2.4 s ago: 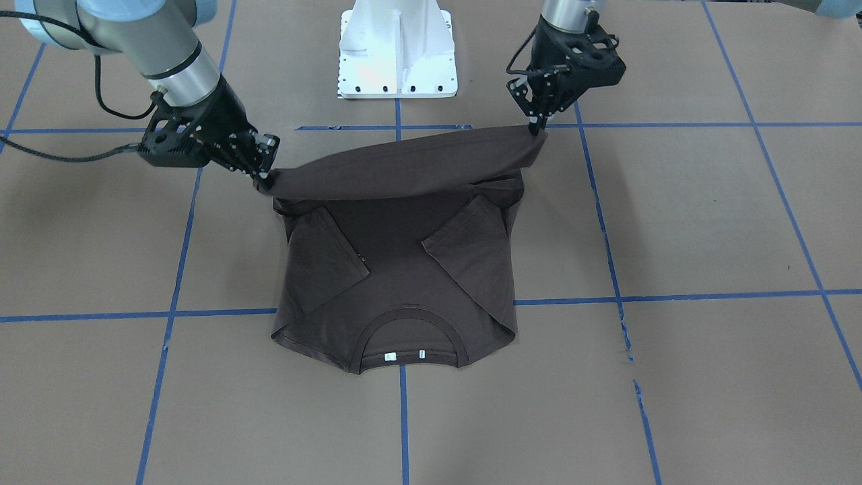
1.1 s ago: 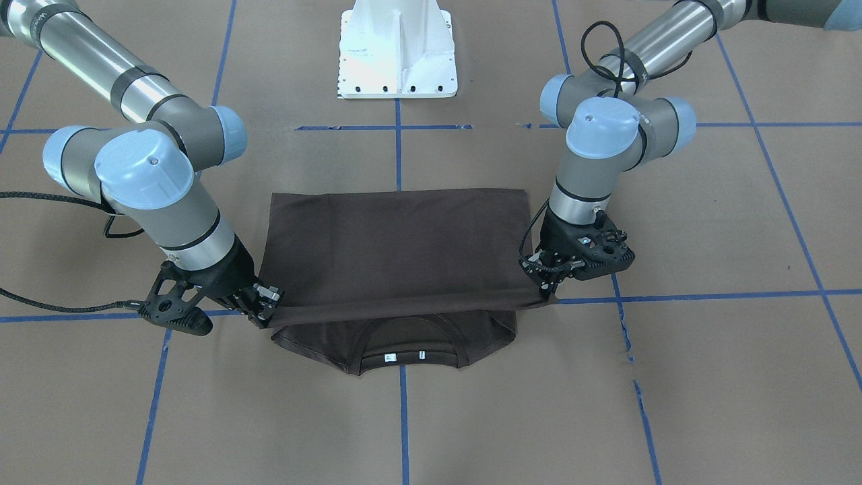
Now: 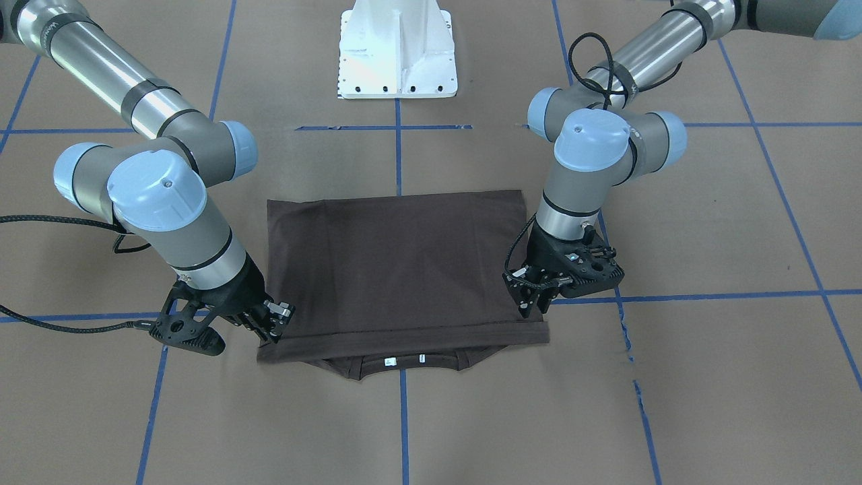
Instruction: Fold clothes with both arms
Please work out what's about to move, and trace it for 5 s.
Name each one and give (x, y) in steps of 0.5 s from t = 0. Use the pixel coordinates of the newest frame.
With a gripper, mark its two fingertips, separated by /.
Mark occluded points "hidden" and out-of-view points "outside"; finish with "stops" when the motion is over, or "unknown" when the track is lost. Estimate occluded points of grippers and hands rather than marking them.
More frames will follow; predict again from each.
dark brown T-shirt: (400, 280) (400, 280) (400, 280) (400, 280) (400, 280) (390, 270) (370, 243) (338, 168) (331, 152) stops
robot's left gripper: (538, 312)/(523, 315) (546, 301)/(500, 311) (540, 296)/(492, 305) (538, 295)/(490, 303) (537, 294)/(488, 301) (537, 294)/(488, 301) (535, 293)/(486, 300) (531, 290)/(482, 297) (520, 278)/(471, 283) (482, 194)/(440, 202) (465, 137)/(432, 153)
robot's right gripper: (279, 339)/(272, 337) (295, 300)/(254, 295) (299, 221)/(253, 215) (306, 209)/(263, 203) (296, 216)/(263, 211) (280, 212)/(279, 212) (272, 158)/(271, 158) (288, 56)/(287, 56) (304, 48)/(280, 46) (318, 95)/(277, 93) (315, 124)/(274, 122)

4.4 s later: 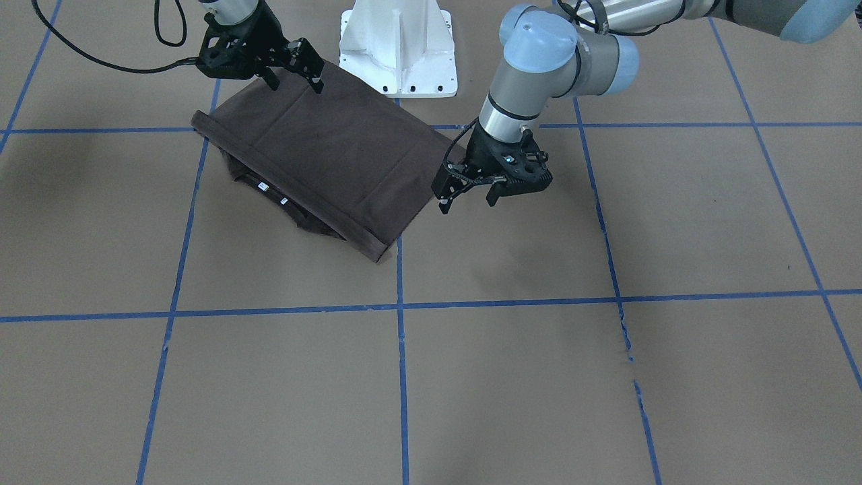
dark brown T-shirt: (331, 152) (331, 152) (331, 152) (331, 152) (331, 152) (331, 152) (331, 152) (341, 161) (351, 171) (361, 184) (374, 218)
robot's left gripper: (487, 206)/(444, 212) (465, 140)/(431, 155) (472, 141)/(441, 158) (476, 150)/(447, 166) (472, 144)/(445, 159) (467, 141)/(444, 154) (459, 145)/(449, 150) (453, 146)/(449, 148) (454, 154)/(453, 154) (471, 206)/(471, 207) (476, 287)/(476, 287)
robot's right gripper: (319, 90)/(279, 88) (313, 122)/(272, 120) (324, 129)/(282, 127) (325, 131)/(284, 129) (325, 132)/(284, 129) (324, 133)/(283, 131) (322, 138)/(280, 134) (320, 143)/(279, 140) (317, 145)/(276, 141) (315, 146)/(273, 142) (308, 155)/(266, 149)

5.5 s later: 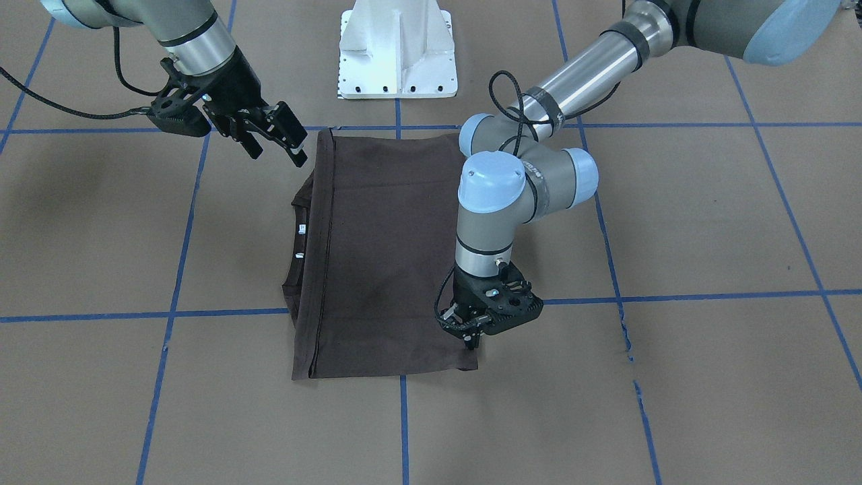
dark brown T-shirt: (388, 255) (392, 263) (397, 272) (400, 279) stops
robot's left gripper: (474, 360)/(473, 360) (488, 376)/(488, 377) (515, 382)/(493, 389) (522, 330)/(471, 340) (526, 283)/(473, 288) (524, 278)/(471, 282) (522, 277)/(469, 281) (518, 274)/(465, 278) stops
robot's right gripper: (302, 166)/(261, 159) (301, 171)/(260, 164) (306, 174)/(263, 167) (322, 166)/(272, 162) (355, 168)/(308, 165) (359, 170)/(315, 166) (353, 163)/(310, 157) (347, 163)/(304, 157) (343, 163)/(300, 156) (342, 164)/(299, 157) (333, 169)/(290, 162)

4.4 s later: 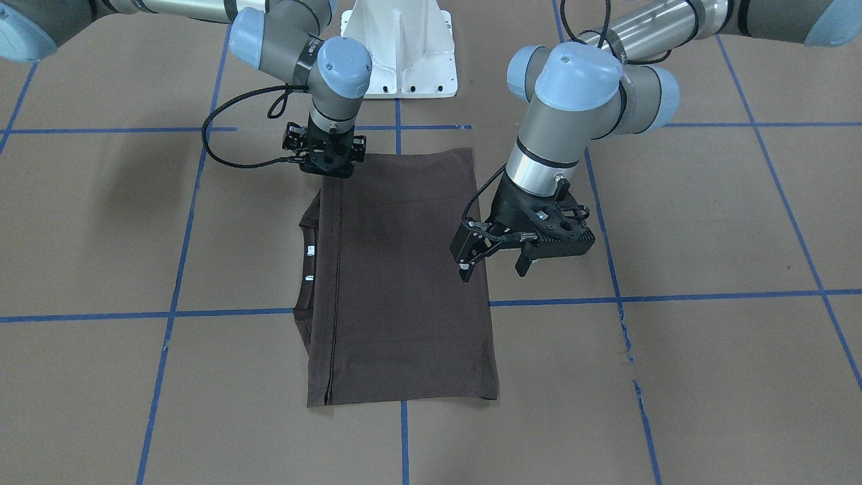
robot's left gripper: (516, 275)/(464, 279) (515, 274)/(463, 278) (507, 270)/(456, 273) (506, 269)/(454, 271) (505, 269)/(454, 271) (505, 268)/(454, 270) (485, 237)/(440, 243) (461, 170)/(426, 185) (464, 145)/(433, 164) stops
robot's right gripper: (342, 164)/(299, 157) (335, 168)/(291, 161) (317, 173)/(272, 166) (307, 174)/(261, 167) (292, 181)/(247, 175) (291, 191)/(243, 185) (313, 184)/(262, 185) (321, 165)/(268, 170) (322, 164)/(269, 169) (324, 159)/(271, 164) (326, 152)/(273, 157)

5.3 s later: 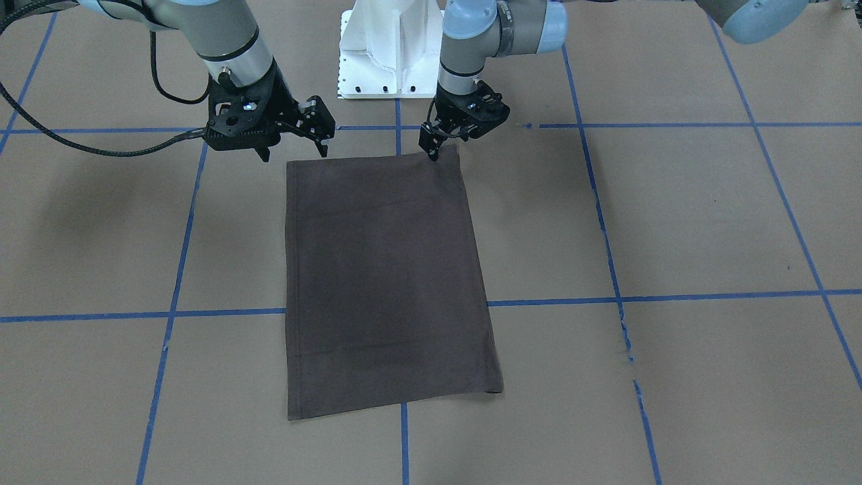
robot's left gripper: (462, 140)/(432, 159) (455, 147)/(436, 158) (445, 154)/(445, 154) (447, 147)/(446, 147) stops
robot's right gripper: (324, 153)/(271, 158) (322, 154)/(269, 159) (322, 154)/(269, 159) (321, 154)/(268, 157) (332, 149)/(284, 142) (349, 146)/(310, 128) (343, 153)/(307, 133) (335, 170)/(297, 151) (335, 177)/(298, 158) (340, 181)/(303, 163) (333, 182)/(296, 164)

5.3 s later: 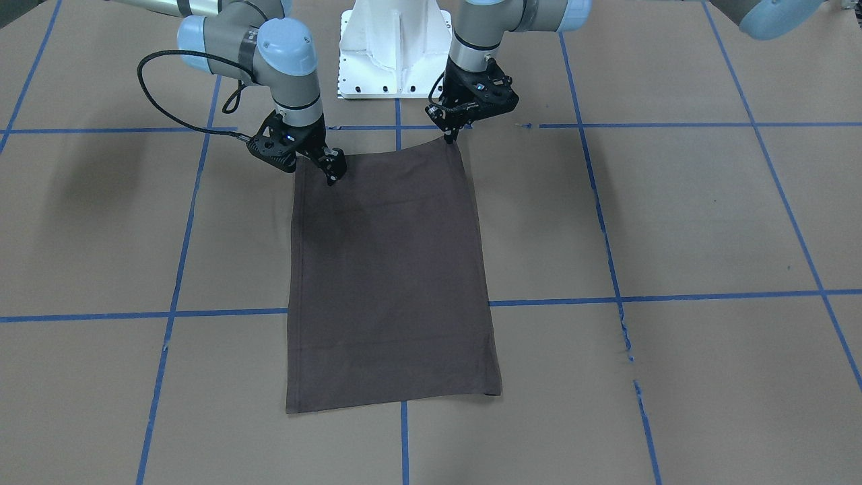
dark brown T-shirt: (389, 278) (389, 278) (389, 278) (389, 278) (387, 275) (384, 272) (383, 264) (392, 232) (396, 197) (398, 203) (399, 229)
robot's left gripper: (448, 142)/(448, 142) (449, 142)/(448, 142) (449, 143)/(448, 143) (449, 143)/(449, 143) (450, 144)/(449, 144) (450, 144)/(449, 144) (449, 139)/(448, 139) (443, 92)/(443, 92) (446, 54)/(445, 54) (461, 110)/(460, 110) (473, 180)/(473, 180)
robot's right gripper: (331, 182)/(294, 164) (328, 183)/(291, 165) (326, 183)/(292, 165) (324, 182)/(295, 167) (325, 177)/(306, 167) (321, 171)/(320, 170) (332, 162)/(331, 161) (342, 131)/(341, 131) (344, 88)/(343, 88) (342, 145)/(341, 144) (342, 216)/(341, 215)

